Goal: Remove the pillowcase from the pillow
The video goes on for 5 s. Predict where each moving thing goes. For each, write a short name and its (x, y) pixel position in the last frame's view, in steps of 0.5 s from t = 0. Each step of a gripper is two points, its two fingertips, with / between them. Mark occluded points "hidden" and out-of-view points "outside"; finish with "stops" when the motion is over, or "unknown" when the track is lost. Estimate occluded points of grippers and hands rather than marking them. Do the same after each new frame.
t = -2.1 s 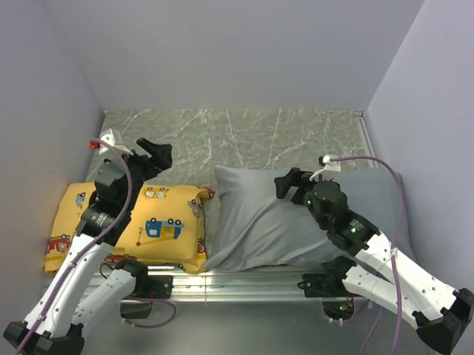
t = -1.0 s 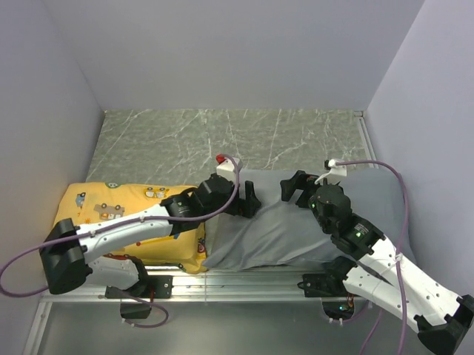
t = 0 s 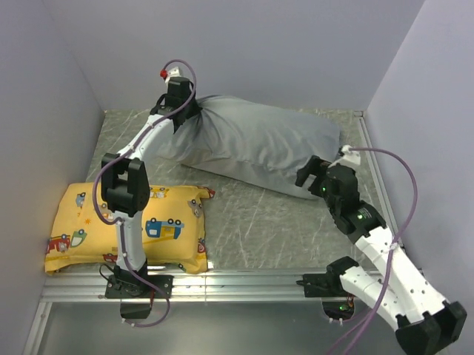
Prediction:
grey pillowcase: (252, 142) (252, 141) (246, 140) (240, 140) (245, 147) (246, 149) (246, 150) (246, 150) (246, 150) (246, 150) (242, 149)
robot's left gripper: (199, 108)/(200, 108) (199, 107)/(200, 107) (189, 109)/(189, 108) (190, 104)/(204, 100) (251, 113)/(268, 115) (263, 139)/(277, 142) (262, 144)/(263, 144) (270, 153)/(282, 157) (287, 166)/(301, 171) (284, 165)/(300, 171) (291, 166)/(307, 173)
robot's right gripper: (298, 171)/(321, 179) (328, 166)/(347, 182) (317, 157)/(325, 165) (275, 163)/(275, 163) (254, 175)/(258, 175) (276, 176)/(296, 181) (309, 164)/(328, 178) (308, 145)/(315, 150) (330, 149)/(342, 163) (318, 155)/(325, 167) (302, 140)/(302, 140)

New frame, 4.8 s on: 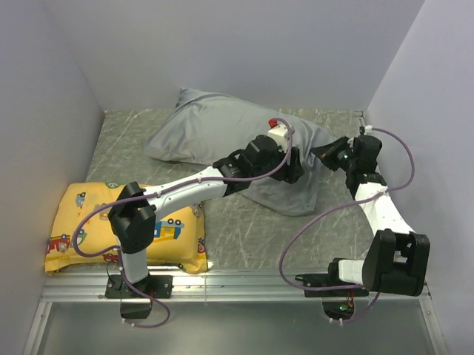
grey pillowcase: (244, 149) (240, 148) (239, 148) (238, 147) (236, 146) (229, 143) (208, 137) (197, 134) stops
robot's left gripper: (288, 166)/(304, 172) (289, 164)/(307, 171) (279, 158)/(304, 164) (283, 153)/(284, 154) (272, 154)/(272, 154) (269, 150)/(269, 150) (243, 132)/(243, 132) (237, 135)/(237, 135) (246, 144)/(246, 144) (242, 143)/(242, 143) (229, 144)/(229, 144)
robot's right gripper: (312, 150)/(312, 150) (290, 140)/(290, 140) (290, 141)/(290, 141) (291, 146)/(291, 146) (298, 154)/(305, 158) (287, 165)/(302, 170) (305, 175)/(305, 175) (290, 160)/(293, 162) (263, 152)/(276, 153) (277, 150)/(277, 150) (289, 178)/(289, 178)

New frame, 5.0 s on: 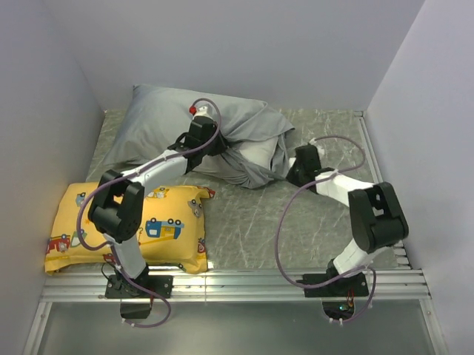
robot's left gripper: (229, 144)/(229, 144) (234, 153)/(247, 151) (236, 164)/(253, 163) (237, 175)/(252, 174) (239, 182)/(253, 181) (244, 187)/(253, 186) (253, 194)/(256, 194) (253, 198)/(253, 198) (247, 187)/(257, 187) (242, 169)/(252, 168) (218, 176)/(218, 176)
robot's right gripper: (289, 178)/(289, 178) (272, 187)/(279, 189) (274, 192)/(276, 193) (273, 193)/(283, 196) (268, 171)/(277, 173) (257, 177)/(272, 180) (258, 177)/(273, 180) (260, 185)/(269, 187) (263, 198)/(263, 198) (257, 200)/(257, 200) (258, 201)/(259, 201)

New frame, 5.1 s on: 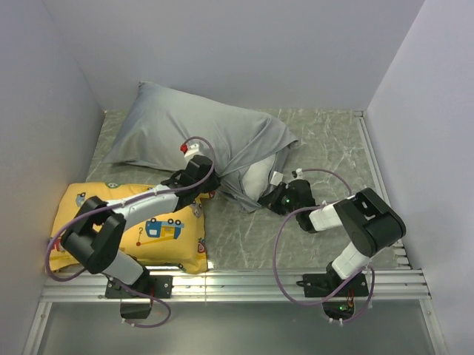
grey pillowcase: (201, 141) (201, 141) (201, 141) (201, 141) (201, 141) (203, 130) (214, 132) (215, 133) (212, 133) stops
white pillow: (202, 141) (201, 141) (201, 141) (201, 141) (201, 141) (204, 130) (215, 132) (216, 132) (212, 131) stops
robot's left gripper: (219, 179)/(219, 179) (223, 184)/(223, 184) (225, 184)/(225, 184) (226, 184)/(226, 184) (227, 183)/(227, 183) (224, 146)/(224, 146) (228, 129)/(240, 128) (212, 137)/(233, 137) (227, 163)/(249, 166) (234, 164)/(247, 166) (233, 179)/(234, 179)
robot's right gripper: (259, 200)/(261, 201) (268, 194)/(274, 198) (259, 170)/(272, 174) (250, 181)/(267, 184) (248, 180)/(257, 181) (259, 145)/(259, 145) (268, 138)/(268, 138) (268, 135)/(269, 135) (264, 133)/(264, 133) (261, 132)/(261, 133) (259, 126)/(259, 126)

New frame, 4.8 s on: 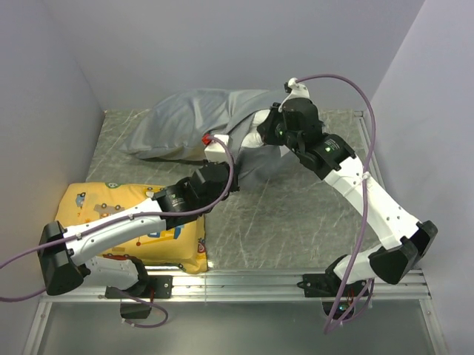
grey pillowcase: (210, 133) (209, 136) (207, 139) (209, 144) (212, 149) (212, 149) (206, 149) (199, 150) (196, 149) (193, 146) (191, 143)
white pillow: (210, 129) (210, 137) (210, 144) (211, 149) (212, 152) (212, 152) (212, 154) (210, 155) (206, 152) (204, 147) (201, 144)
robot's left gripper: (239, 168)/(239, 168) (210, 165)/(211, 165) (210, 173)/(213, 171) (196, 167)/(210, 161) (241, 154)/(263, 158) (261, 162)/(277, 171) (252, 136)/(252, 136) (217, 122)/(218, 122) (208, 101)/(232, 103) (210, 131)/(237, 143) (238, 158)/(258, 184)
robot's right gripper: (259, 128)/(260, 128) (259, 131)/(259, 131) (266, 189)/(266, 189) (260, 199)/(260, 199) (261, 201)/(261, 201) (262, 200)/(262, 200) (265, 199)/(266, 199) (272, 197)/(272, 198) (262, 173)/(263, 174) (258, 163)/(259, 163) (254, 157)/(254, 157)

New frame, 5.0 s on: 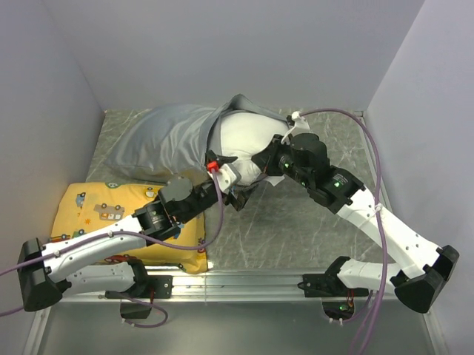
grey pillowcase: (191, 143) (191, 143) (195, 142) (191, 136) (189, 133) (189, 134) (189, 134) (190, 141) (188, 147) (179, 137) (189, 138)
white pillow: (201, 144) (201, 143) (205, 141) (199, 135) (196, 133) (196, 133) (197, 133) (203, 138) (209, 139) (203, 127) (209, 128)
robot's left gripper: (238, 158)/(258, 184) (248, 148)/(267, 170) (259, 148)/(260, 149) (242, 137)/(243, 138) (237, 133)/(239, 134) (236, 134)/(237, 135) (237, 134)/(238, 135) (239, 140)/(241, 141) (235, 134)/(236, 135) (234, 91)/(235, 92) (253, 96)/(255, 97)
robot's right gripper: (254, 157)/(254, 157) (257, 155)/(257, 155) (261, 146)/(261, 146) (290, 129)/(309, 135) (277, 135)/(294, 141) (281, 134)/(296, 140) (281, 130)/(297, 136) (303, 131)/(304, 131) (284, 131)/(284, 131) (243, 158)/(245, 159) (261, 167)/(272, 175)

